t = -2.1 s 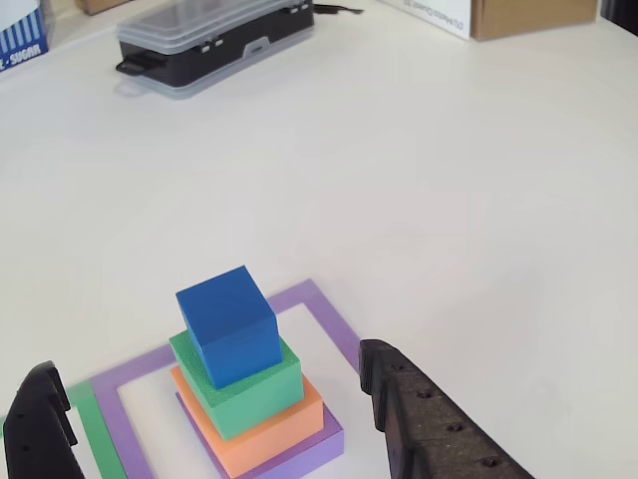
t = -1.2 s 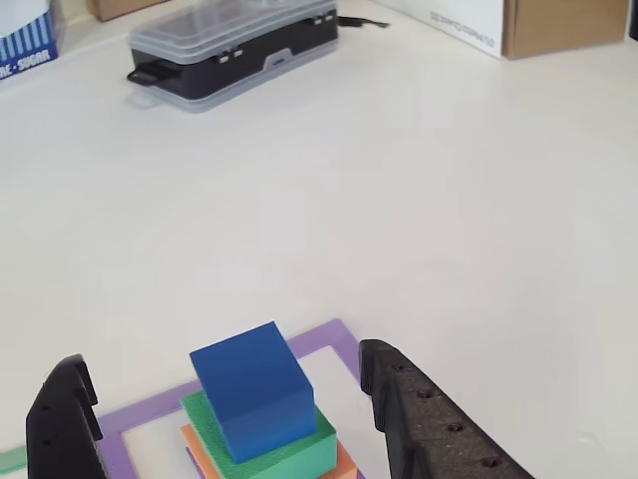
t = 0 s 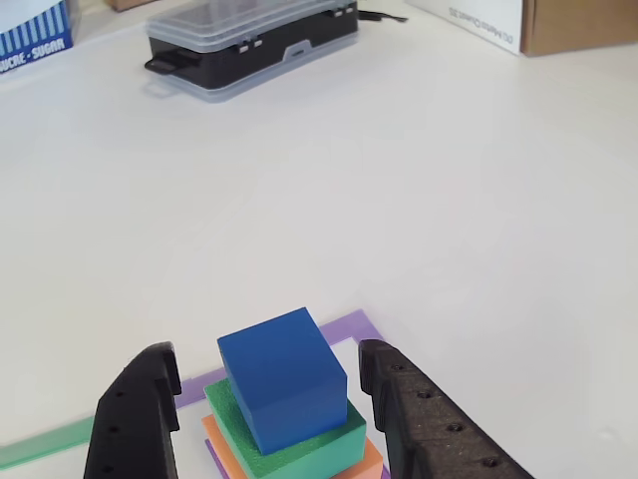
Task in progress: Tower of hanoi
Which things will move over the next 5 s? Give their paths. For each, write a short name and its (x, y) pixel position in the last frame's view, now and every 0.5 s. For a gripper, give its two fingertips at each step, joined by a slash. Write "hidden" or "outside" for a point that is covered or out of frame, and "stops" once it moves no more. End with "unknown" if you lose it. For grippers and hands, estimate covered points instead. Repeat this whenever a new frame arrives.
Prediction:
small blue cube: (284, 381) (290, 362) (307, 359) (311, 359) (311, 359) (311, 359) (311, 359) (311, 359) (311, 359) (310, 359) (307, 363)
green block: (286, 431) (293, 427) (297, 428) (315, 430) (336, 437) (436, 225) (542, 229) (618, 310) (632, 277) (632, 175) hidden
orange block: (292, 462) (298, 458) (301, 459) (319, 452) (337, 448) (430, 239) (524, 249) (591, 341) (613, 321) (623, 233) (634, 210)
black robot gripper: (165, 346)/(370, 343) (217, 345)/(370, 343) (246, 344)/(371, 343) (250, 344)/(372, 343) (250, 344)/(372, 343) (250, 344)/(372, 343) (250, 344)/(372, 343) (250, 344)/(372, 343) (250, 344)/(372, 343) (249, 344)/(372, 343) (214, 346)/(371, 343)

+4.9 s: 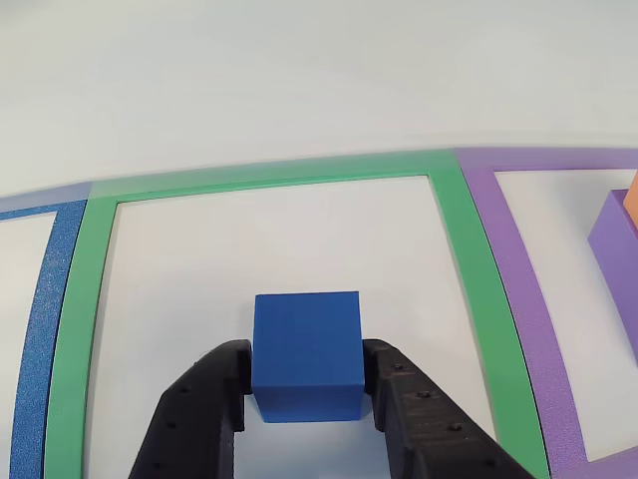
small blue cube: (308, 357) (305, 387) (276, 477) (187, 318) (114, 325) hidden hidden hidden hidden hidden hidden
green block: hidden hidden (581, 376) (382, 207) (276, 194) (227, 284) (235, 320) (244, 356) (253, 385) (263, 381) (273, 366)
orange block: (635, 205) (632, 230) (558, 400) (378, 227) (282, 221) (238, 316) (247, 353) (255, 391) (264, 421) (274, 416) (281, 406)
black robot gripper: (243, 344)/(371, 343) (99, 354)/(370, 343) (267, 345)/(370, 343) (284, 348)/(370, 343) (143, 350)/(370, 343) (49, 365)/(370, 343) (54, 364)/(370, 343) (59, 362)/(370, 343) (72, 359)/(370, 343) (120, 351)/(370, 343) (169, 347)/(370, 343)

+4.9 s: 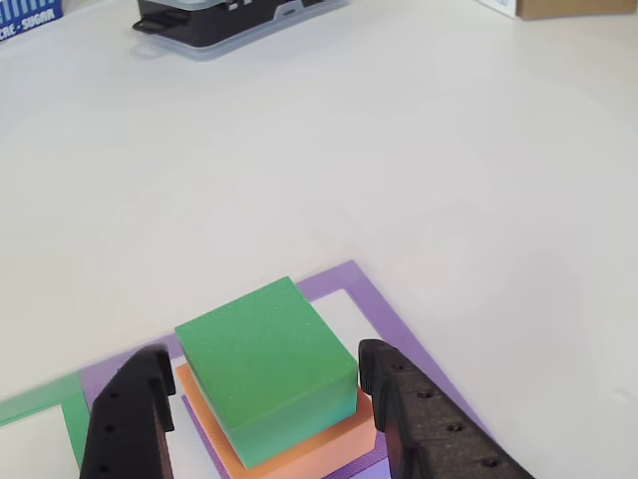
small blue cube: hidden hidden hidden hidden hidden hidden (573, 461) (636, 472) hidden hidden hidden
green block: (268, 372) (290, 339) (290, 339) (290, 339) (290, 339) (290, 339) (290, 339) (290, 339) (290, 336) (286, 330) (221, 477)
orange block: (276, 406) (301, 406) (308, 448) (360, 452) (527, 318) hidden hidden hidden hidden hidden hidden
black robot gripper: (159, 348)/(370, 343) (209, 344)/(372, 343) (209, 344)/(372, 343) (209, 344)/(372, 343) (209, 344)/(372, 343) (209, 344)/(372, 343) (209, 344)/(372, 343) (209, 344)/(372, 343) (209, 344)/(372, 343) (80, 357)/(370, 343) (43, 366)/(370, 343)

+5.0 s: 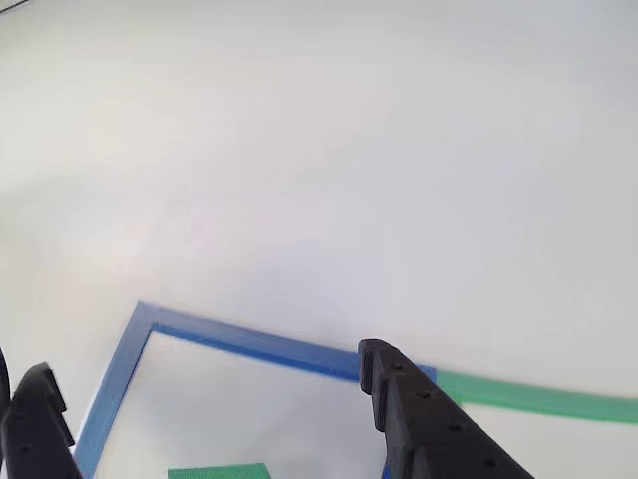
small blue cube: hidden (441, 379) (280, 175) (239, 213) (241, 262) (242, 312) (261, 344) (291, 366) (308, 370) stops
green block: (221, 477) (153, 341) (68, 208) (2, 263) hidden hidden hidden hidden hidden (22, 438) (104, 383)
orange block: hidden (635, 357) (495, 121) (507, 124) (553, 155) (598, 187) (622, 205) (631, 213) (635, 219) (627, 340) hidden
black robot gripper: (43, 366)/(370, 343) (194, 344)/(370, 343) (257, 344)/(370, 343) (146, 348)/(370, 343) (144, 348)/(370, 343) (143, 348)/(370, 343) (174, 347)/(370, 343) (227, 345)/(370, 343) (248, 344)/(371, 343) stops

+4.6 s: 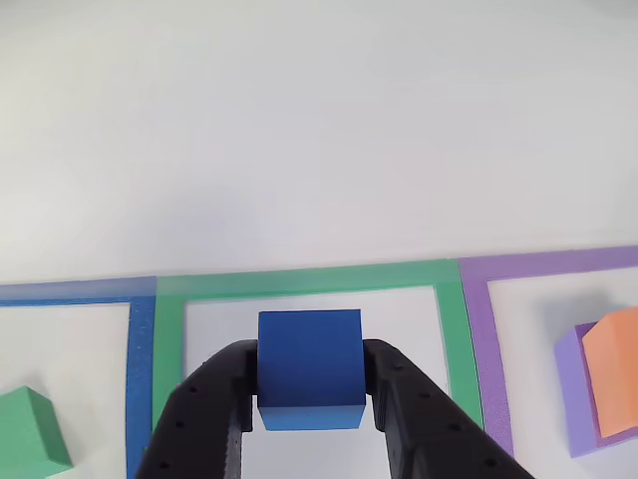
small blue cube: (311, 370) (311, 370) (311, 370) (311, 370) (311, 370) (311, 370) (293, 364) (249, 350) (204, 335) (177, 326) hidden
green block: (22, 438) (124, 370) (227, 301) (268, 327) (295, 377) (298, 392) (282, 388) (243, 367) (204, 347) (180, 334) hidden
orange block: (625, 370) hidden hidden hidden hidden hidden hidden hidden hidden (589, 341) (483, 274)
black robot gripper: (250, 344)/(372, 343) (250, 344)/(372, 343) (250, 344)/(372, 343) (250, 344)/(372, 343) (250, 344)/(372, 343) (250, 344)/(372, 343) (255, 344)/(372, 343) (266, 345)/(371, 343) (277, 345)/(370, 343) (246, 352)/(370, 343) (152, 368)/(370, 343)

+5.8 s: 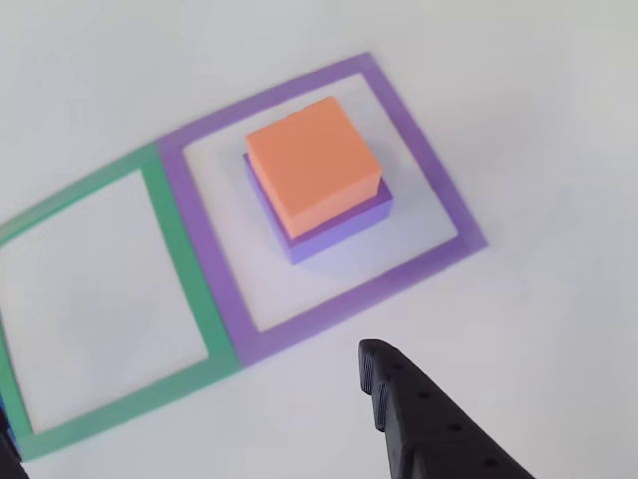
orange block: (313, 167) (267, 269) (209, 287) (209, 321) (229, 359) (245, 382) (257, 375) (268, 362) (273, 357) stops
black robot gripper: (0, 393)/(370, 343) (0, 409)/(370, 343) (0, 409)/(370, 343) (0, 397)/(370, 343) (0, 390)/(370, 343) (18, 376)/(370, 343) (77, 363)/(370, 343) (145, 350)/(370, 343) (172, 345)/(370, 343) stops

